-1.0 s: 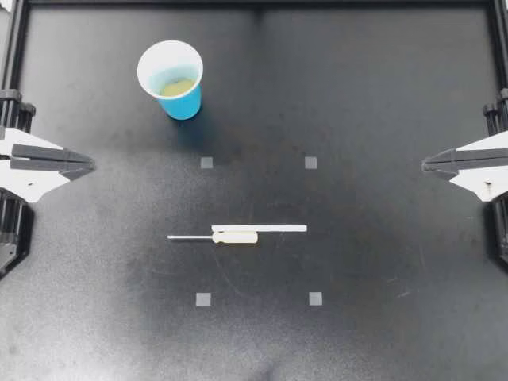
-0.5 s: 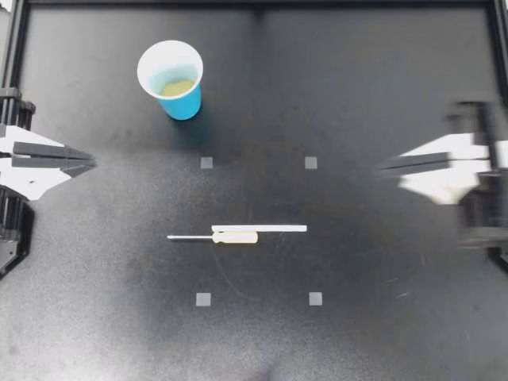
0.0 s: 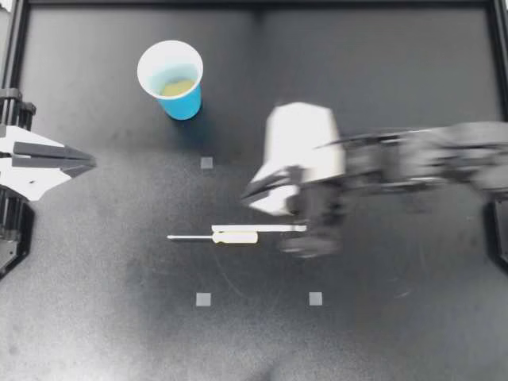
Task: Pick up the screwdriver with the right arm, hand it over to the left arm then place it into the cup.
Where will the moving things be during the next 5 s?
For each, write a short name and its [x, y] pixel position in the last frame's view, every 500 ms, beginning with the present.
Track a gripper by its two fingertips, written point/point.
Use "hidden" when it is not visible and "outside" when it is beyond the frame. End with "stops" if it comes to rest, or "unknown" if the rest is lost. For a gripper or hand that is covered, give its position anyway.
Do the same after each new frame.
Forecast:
yellow-handled screwdriver: [216, 237] [216, 237] [216, 237] [216, 237] [216, 235] [215, 225] [205, 193] [162, 176] [151, 175] [149, 162] [144, 130]
robot's left gripper: [82, 161]/[81, 166] [81, 163]/[81, 168] [80, 163]/[80, 168] [80, 163]/[80, 168] [78, 160]/[78, 166] [88, 140]/[84, 198] [116, 146]/[112, 201] [125, 143]/[122, 198] [125, 164]/[124, 172] [125, 164]/[125, 167] [124, 161]/[124, 165]
robot's right gripper: [247, 208]/[248, 189] [223, 239]/[226, 200] [217, 244]/[219, 207] [219, 252]/[221, 215] [222, 238]/[222, 230] [225, 229]/[226, 222] [221, 190]/[221, 183] [172, 182]/[172, 175] [163, 181]/[164, 173] [163, 183]/[164, 172] [175, 197]/[181, 143]

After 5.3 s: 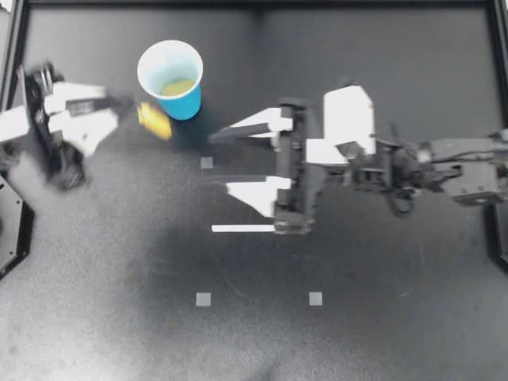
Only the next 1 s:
yellow-handled screwdriver: [141, 111] [156, 56] [161, 61]
robot's left gripper: [120, 99]/[121, 102] [139, 49]/[140, 52] [138, 38]/[150, 52]
robot's right gripper: [220, 186]/[225, 131] [234, 183]/[239, 128] [234, 183]/[239, 128]

